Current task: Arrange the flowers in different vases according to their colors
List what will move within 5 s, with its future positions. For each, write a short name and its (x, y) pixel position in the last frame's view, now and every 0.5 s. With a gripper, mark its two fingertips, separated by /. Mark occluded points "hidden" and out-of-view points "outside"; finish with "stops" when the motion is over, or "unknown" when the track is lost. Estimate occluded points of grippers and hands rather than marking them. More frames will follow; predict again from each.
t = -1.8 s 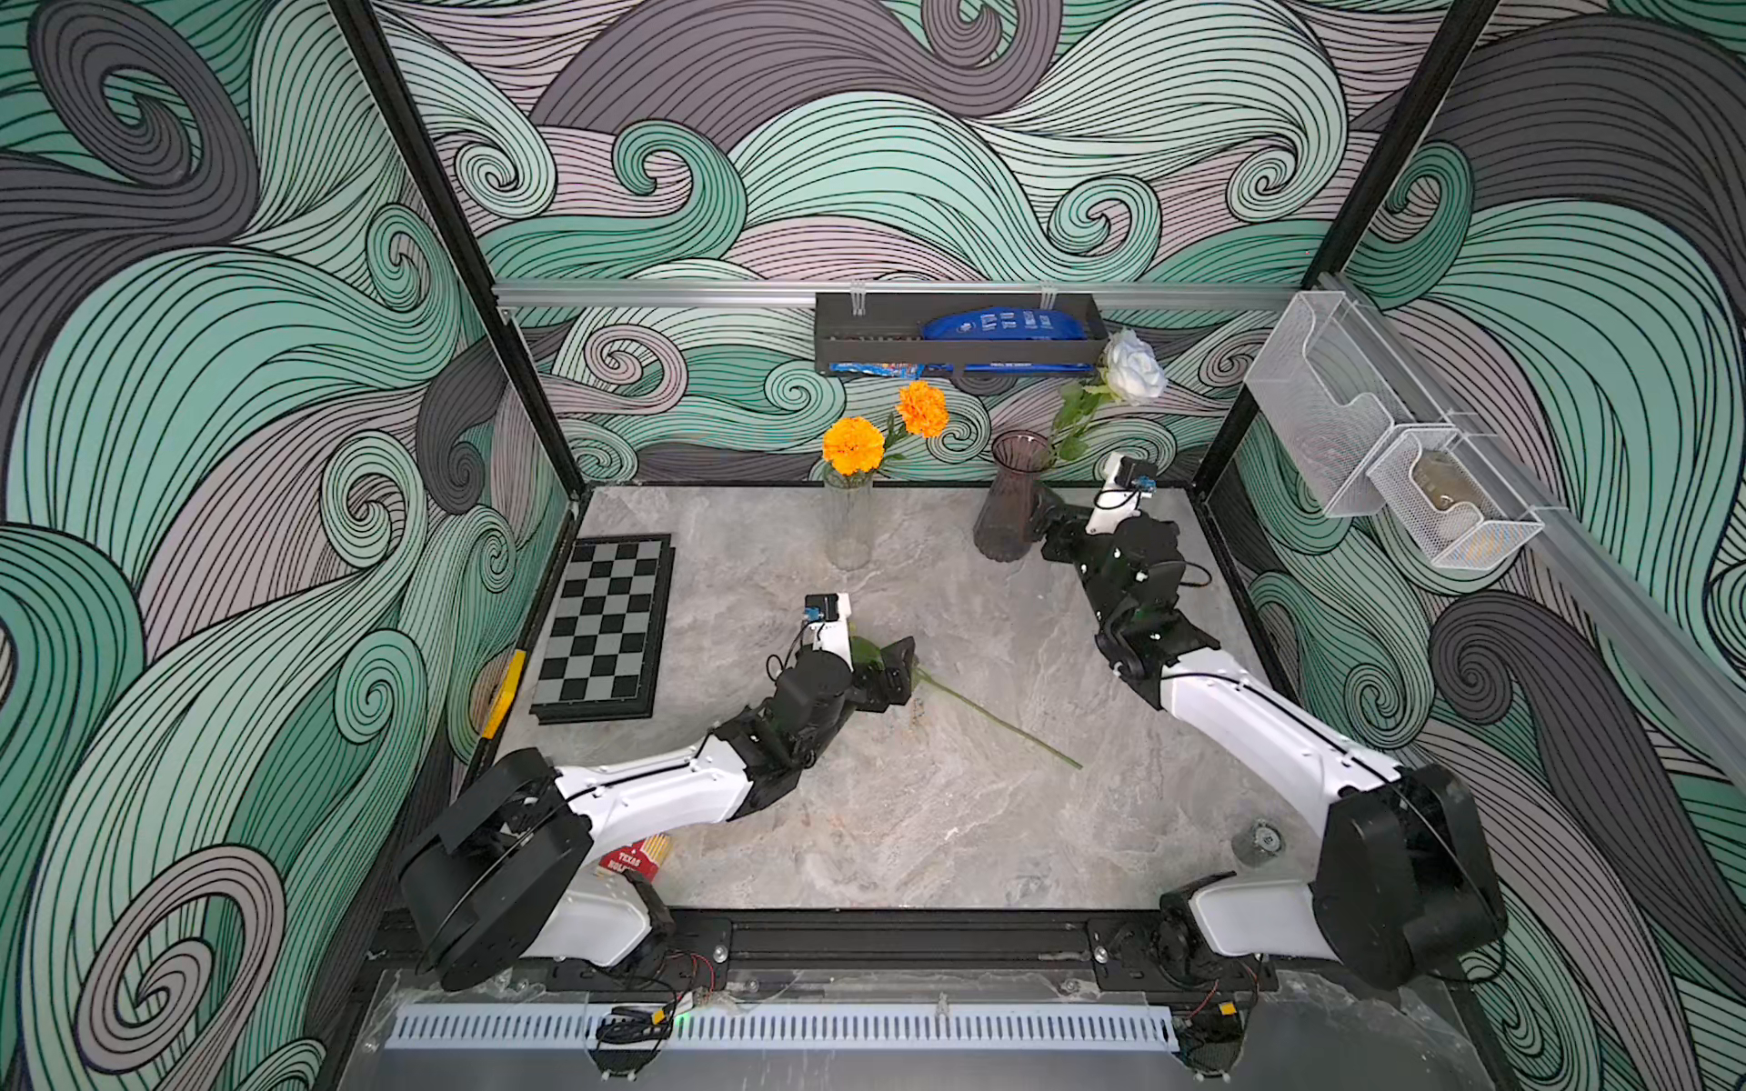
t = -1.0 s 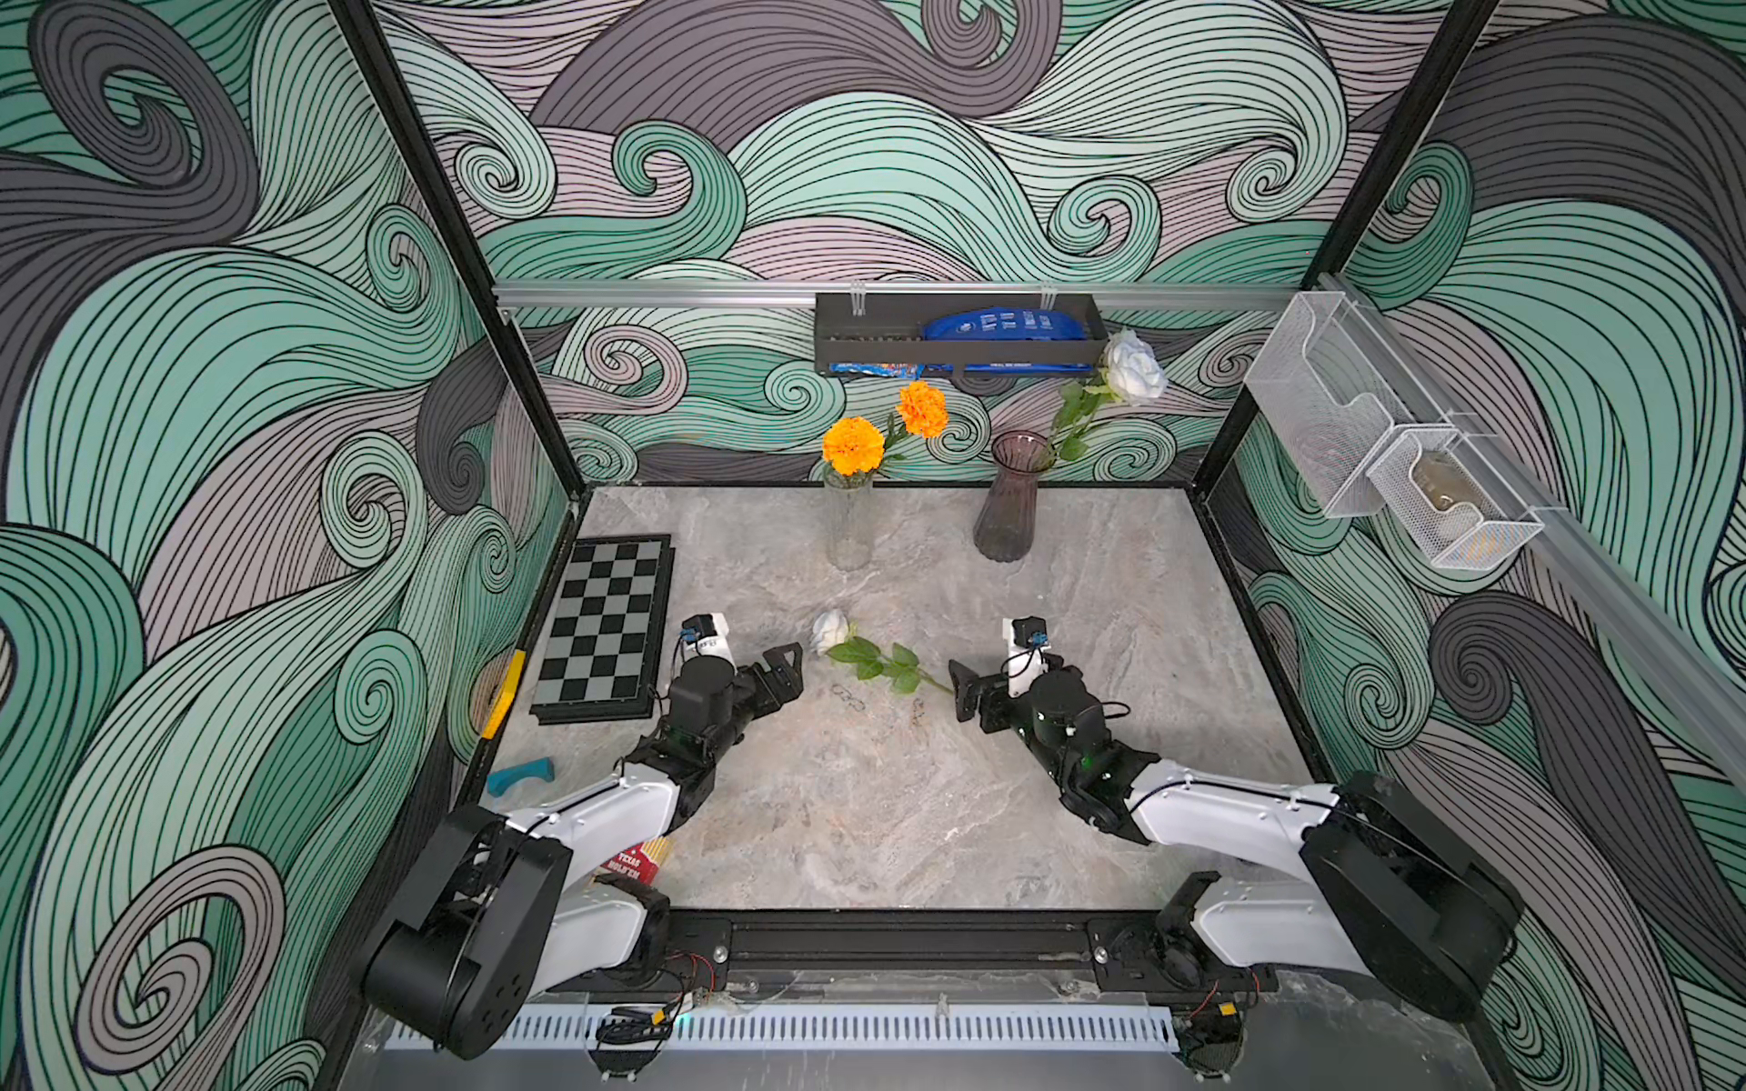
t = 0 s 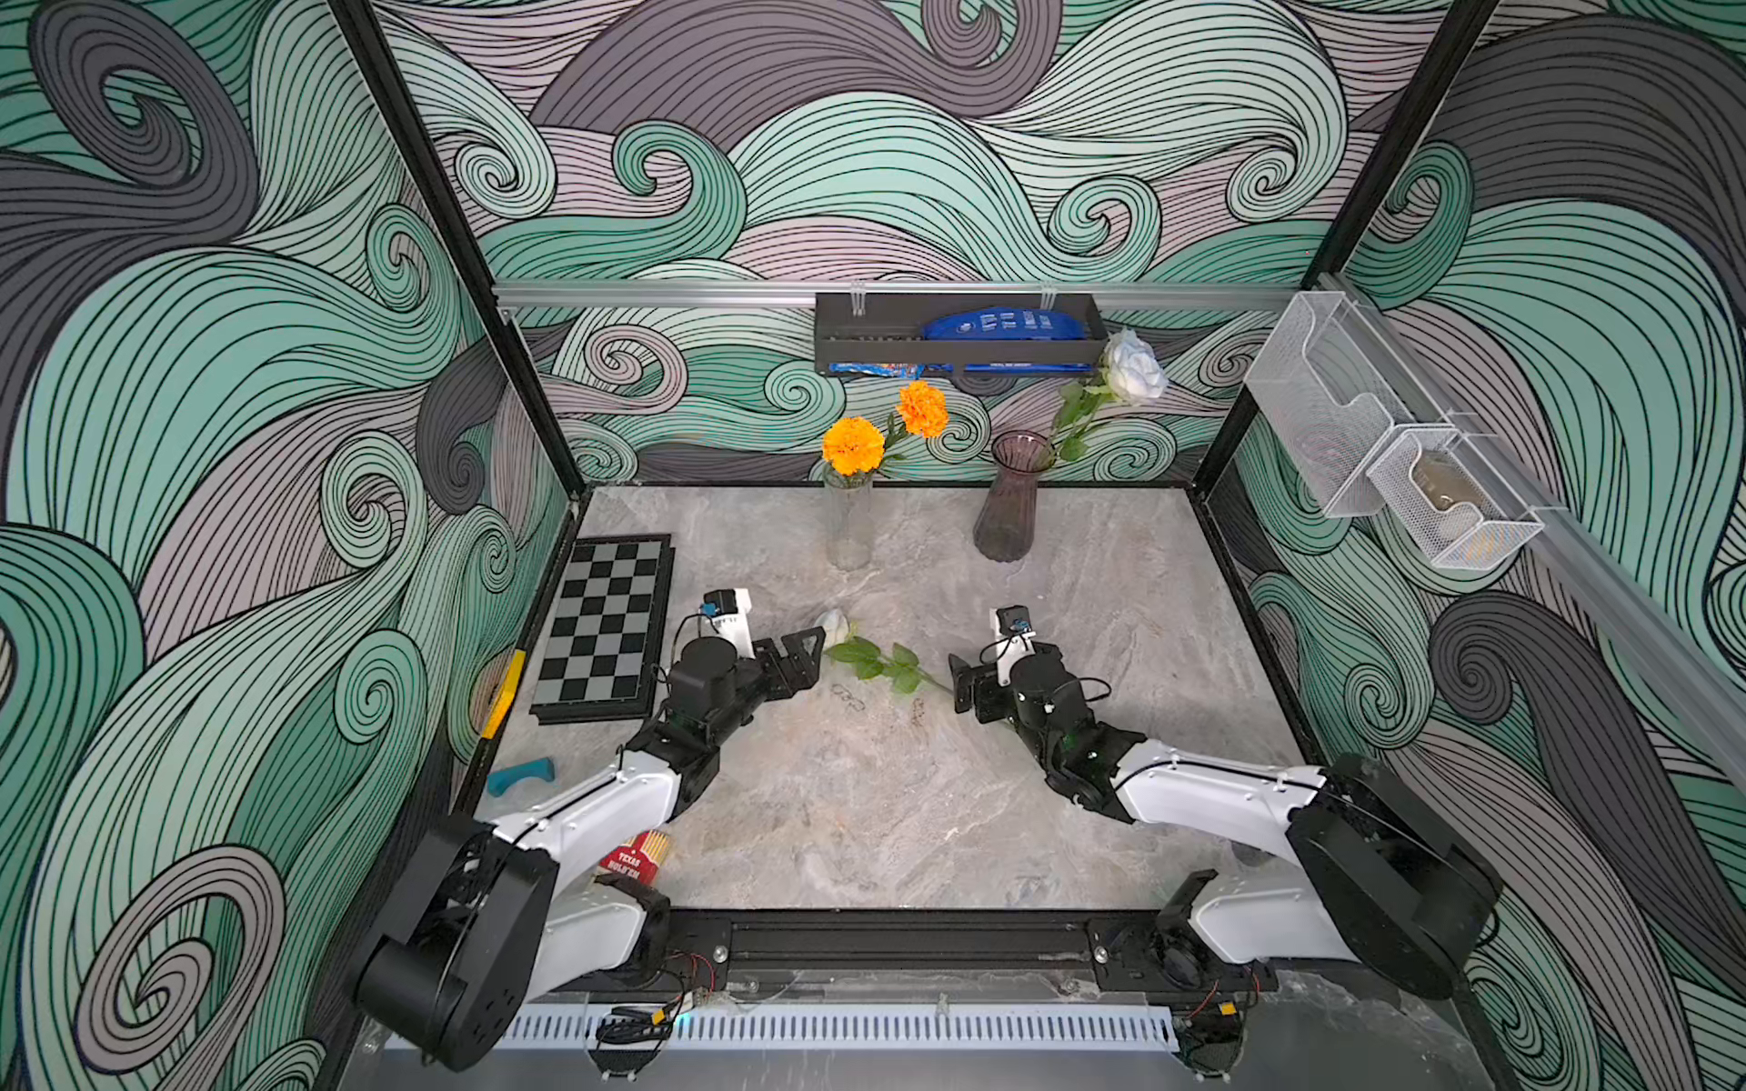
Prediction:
white rose with long stem: (938, 687) (938, 687) (938, 687) (938, 686) (937, 685) (933, 684) (940, 670) (980, 620) (1063, 547) (1061, 449) (1065, 338)
robot's left gripper: (774, 640)/(821, 632) (747, 643)/(795, 630) (753, 651)/(801, 639) (756, 651)/(804, 640) (760, 653)/(807, 642) (762, 655)/(810, 644) (765, 653)/(812, 642) (776, 650)/(822, 641) (881, 667)/(925, 676) (934, 673)/(979, 687) (920, 670)/(968, 685)
robot's right gripper: (953, 658)/(1014, 643) (890, 651)/(927, 627) (880, 668)/(910, 643) (873, 672)/(902, 647) (883, 661)/(902, 648) (893, 653)/(899, 649) (901, 618)/(902, 617) (951, 573)/(952, 573) (1065, 505)/(1067, 505) (1060, 433)/(1063, 434) (1074, 295)/(1077, 296)

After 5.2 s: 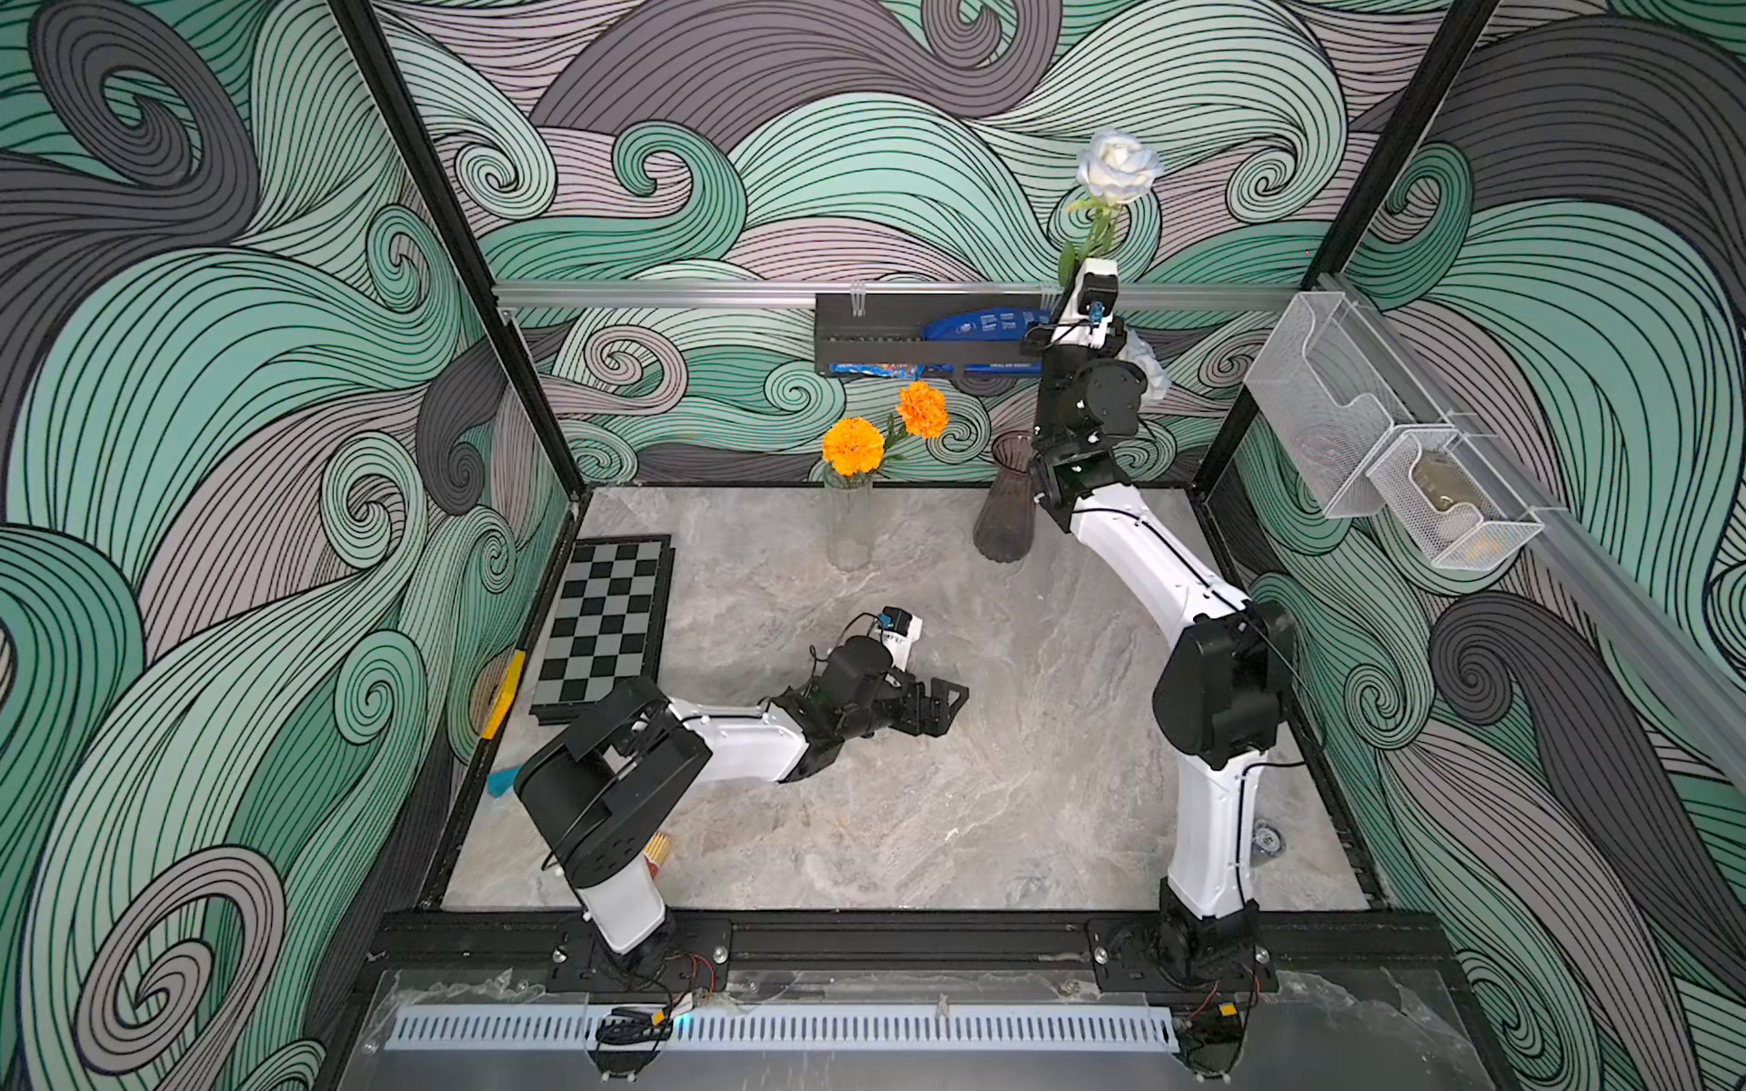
white rose with long stem: (1075, 295) (1042, 364) (1032, 434) (1015, 455) stops
robot's left gripper: (917, 677)/(964, 691) (915, 679)/(962, 693) (914, 677)/(961, 690) (914, 678)/(961, 690) (914, 665)/(962, 677) (794, 628)/(860, 634) (720, 647)/(791, 640) (722, 644)/(795, 640) (690, 649)/(764, 643) (615, 647)/(691, 629) (641, 662)/(709, 656)
robot's right gripper: (1079, 261)/(1081, 262) (1043, 314)/(1058, 315) (1018, 403)/(1053, 406) (989, 459)/(1051, 467) (1011, 540)/(1076, 545) (1020, 569)/(1088, 562) (1081, 608)/(1157, 606) (1111, 631)/(1185, 640) (1119, 619)/(1192, 629) stops

